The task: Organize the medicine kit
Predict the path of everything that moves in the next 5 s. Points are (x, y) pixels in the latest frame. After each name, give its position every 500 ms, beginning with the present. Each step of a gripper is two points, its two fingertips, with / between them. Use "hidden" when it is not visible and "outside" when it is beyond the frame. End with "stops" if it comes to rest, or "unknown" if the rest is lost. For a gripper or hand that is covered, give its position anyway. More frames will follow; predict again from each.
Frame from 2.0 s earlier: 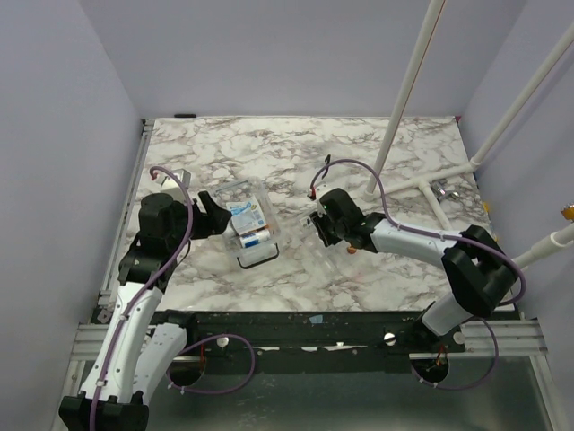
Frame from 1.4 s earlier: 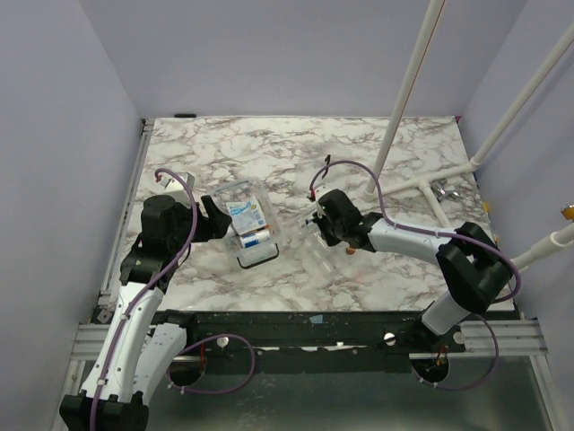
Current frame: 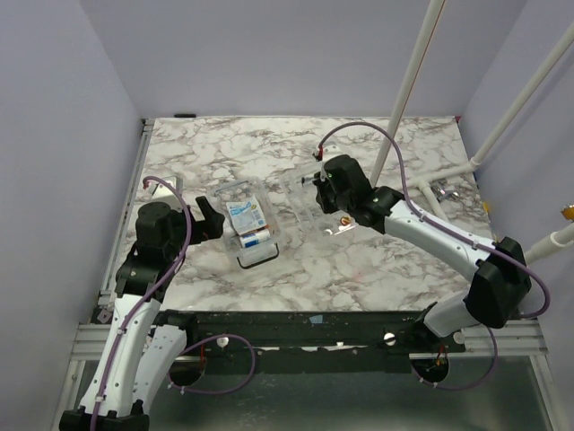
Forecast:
clear compartment tray: (319, 199) (297, 195) (260, 202) (251, 207) (246, 212) (245, 216) stops
robot's left gripper: (191, 220)/(222, 215) (184, 223)/(214, 214) (176, 225)/(206, 212) (168, 231)/(197, 213) (169, 230)/(198, 213) (168, 230)/(197, 213) (168, 230)/(198, 213) (169, 230)/(198, 213) (170, 230)/(199, 213) (171, 231)/(200, 214) (174, 230)/(204, 215)
robot's right gripper: (319, 198)/(321, 197) (297, 191)/(298, 190) (261, 195)/(263, 194) (242, 201)/(244, 200) (242, 207)/(244, 206) (244, 211)/(246, 210) (243, 214)/(245, 213) (241, 215)/(248, 213) (239, 211)/(252, 206) (278, 174)/(294, 172) (299, 172)/(318, 172)

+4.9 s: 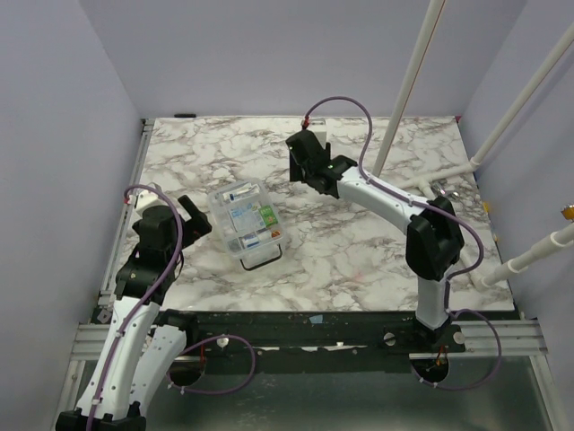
clear lid with black handle: (325, 171) (325, 171) (325, 171) (325, 170) (326, 168) (324, 160) (308, 149) (279, 153) (252, 183) (243, 207) (244, 211)
robot's left gripper: (174, 230)/(204, 214) (176, 230)/(205, 215) (177, 230)/(206, 215) (177, 230)/(206, 215) (177, 230)/(206, 215) (177, 230)/(206, 215) (177, 230)/(206, 215) (175, 229)/(205, 214) (169, 230)/(199, 214) (161, 233)/(190, 214) (160, 233)/(189, 214)
robot's right gripper: (297, 171)/(316, 170) (315, 171)/(332, 172) (320, 167)/(336, 170) (325, 163)/(333, 166) (329, 168)/(329, 168) (326, 159)/(326, 159) (315, 140)/(315, 140) (278, 154)/(278, 154) (252, 186)/(252, 186) (245, 203)/(245, 203) (244, 210)/(244, 210)

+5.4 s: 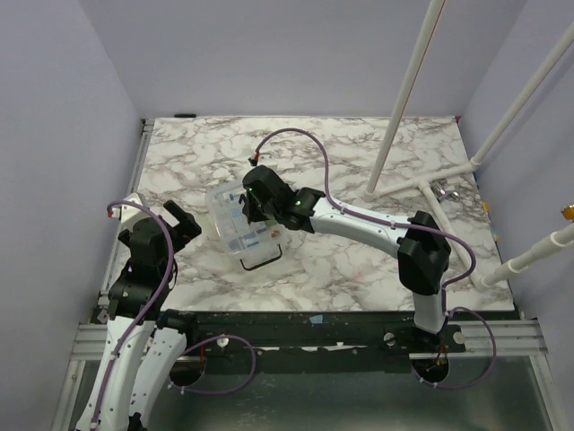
clear medicine box with black latches: (248, 225) (248, 224) (247, 224) (249, 226) (266, 241) (278, 251) (282, 251) stops
clear compartment tray: (246, 217) (245, 217) (245, 217) (247, 220) (265, 236) (278, 245) (282, 246) stops
clear lid with black handle: (245, 215) (244, 215) (244, 215) (245, 217) (264, 233) (278, 243) (282, 244) stops
robot's left gripper: (160, 233)/(189, 214) (161, 233)/(190, 214) (168, 229)/(198, 214) (173, 228)/(203, 215) (183, 224)/(214, 215) (206, 225)/(235, 222) (223, 236)/(247, 234) (223, 236)/(248, 233) (223, 240)/(247, 236) (222, 251)/(245, 245) (230, 267)/(248, 258)
robot's right gripper: (245, 210)/(245, 210) (245, 211)/(245, 211) (246, 211)/(246, 211) (248, 217)/(248, 217) (269, 233)/(269, 233) (278, 239)/(278, 239) (287, 246)/(286, 241) (294, 250)/(293, 235) (271, 219)/(273, 209) (259, 222)/(259, 222) (252, 222)/(252, 222)

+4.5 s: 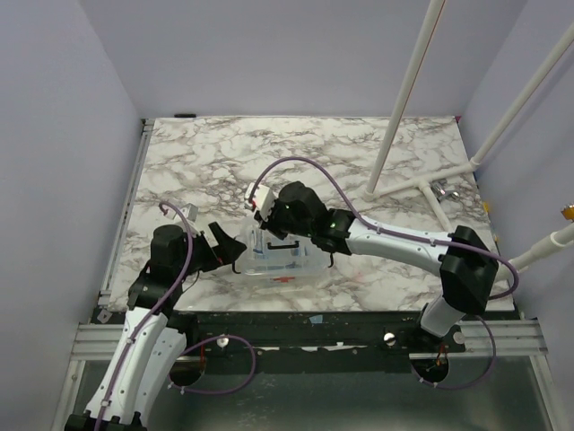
robot's left gripper: (222, 252)/(245, 245) (230, 267)/(248, 258) (234, 275)/(249, 266) (235, 274)/(249, 265) (224, 262)/(244, 254) (207, 248)/(231, 235) (206, 252)/(224, 238) (214, 256)/(229, 245) (224, 259)/(237, 250) (228, 255)/(237, 249) (230, 254)/(237, 249)
robot's right gripper: (258, 222)/(258, 222) (252, 222)/(252, 222) (250, 221)/(250, 221) (250, 220)/(250, 220) (253, 213)/(257, 206) (258, 234)/(259, 223) (258, 247)/(257, 238) (258, 250)/(257, 241) (258, 250)/(257, 243) (257, 253)/(257, 246) (253, 250)/(253, 240)

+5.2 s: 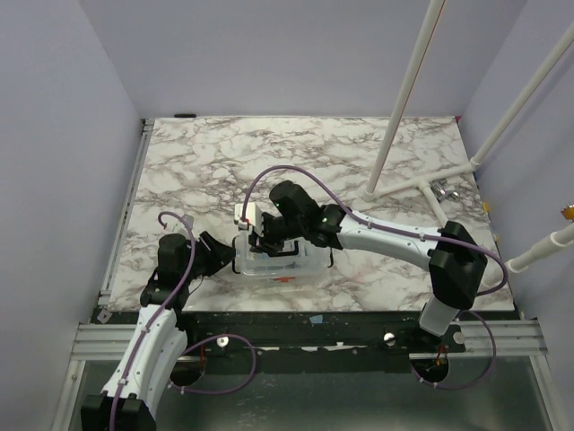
robot's left gripper: (230, 254)/(237, 249) (233, 252)/(235, 251) (231, 249)/(232, 249) (231, 246)/(233, 245) (231, 245)/(233, 244) (231, 245)/(234, 244) (231, 244)/(235, 243) (232, 243)/(238, 241) (234, 242)/(240, 240) (236, 242)/(242, 240) (230, 230)/(240, 228)
robot's right gripper: (252, 249)/(252, 240) (251, 247)/(251, 238) (251, 245)/(251, 236) (251, 245)/(251, 235) (250, 244)/(251, 235) (250, 244)/(251, 235) (250, 244)/(251, 234) (250, 243)/(251, 234) (250, 243)/(250, 234) (251, 243)/(252, 233) (274, 237)/(277, 227)

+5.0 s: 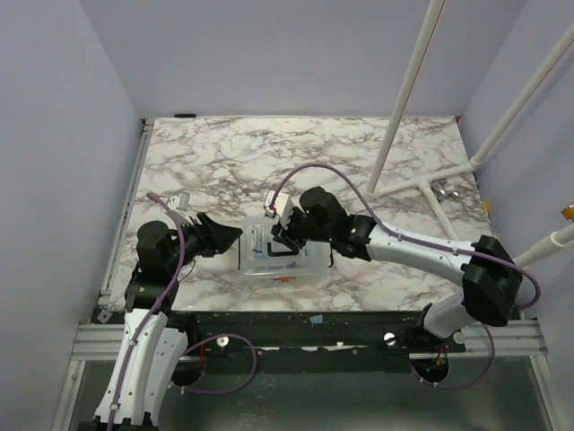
robot's left gripper: (230, 229)/(240, 228) (242, 221)/(258, 225) (275, 220)/(291, 231) (300, 232)/(314, 243) (309, 234)/(322, 243) stops
robot's right gripper: (274, 237)/(278, 227) (306, 218)/(322, 209) (334, 215)/(347, 215) (348, 229)/(357, 232) (346, 235)/(353, 238) (340, 240)/(346, 242) (338, 240)/(343, 242) (332, 241)/(337, 243) (328, 244)/(332, 245) (327, 246)/(329, 246) (333, 242)/(333, 242)

